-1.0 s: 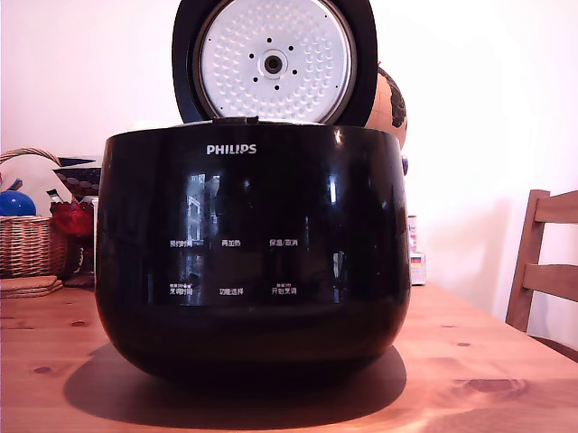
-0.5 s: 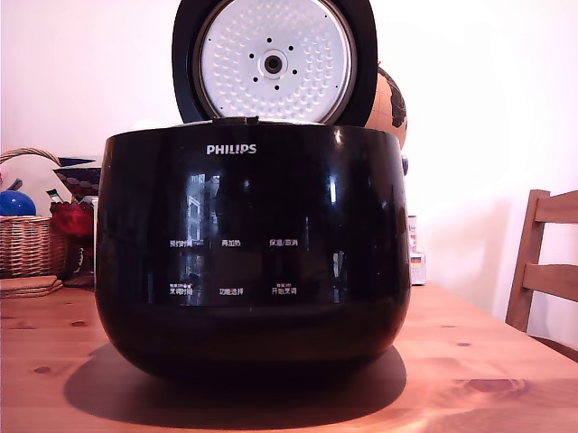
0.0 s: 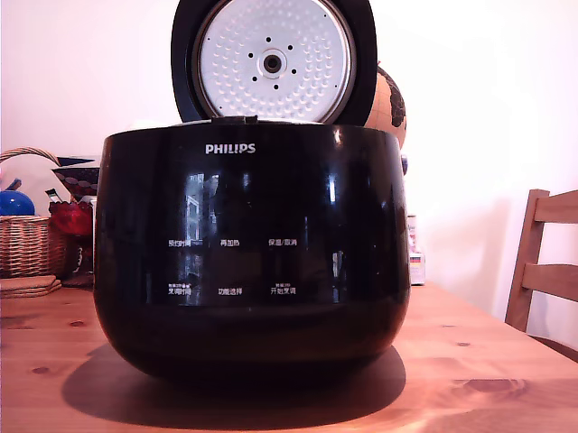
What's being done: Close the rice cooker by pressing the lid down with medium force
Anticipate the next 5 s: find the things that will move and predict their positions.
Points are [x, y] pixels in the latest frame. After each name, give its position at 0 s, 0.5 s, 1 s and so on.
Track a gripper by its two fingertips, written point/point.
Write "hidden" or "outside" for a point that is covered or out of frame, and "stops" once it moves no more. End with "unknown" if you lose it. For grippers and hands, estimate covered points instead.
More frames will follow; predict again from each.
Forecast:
black rice cooker lid: [275, 57] [273, 56] [273, 54] [266, 53] [261, 56] [258, 60] [257, 63] [256, 67] [256, 76] [256, 86] [256, 96]
black robot gripper: outside outside outside outside outside outside outside [233, 43]/[226, 40] [227, 57]/[219, 54] [220, 70]/[211, 68] [214, 84]/[204, 82]

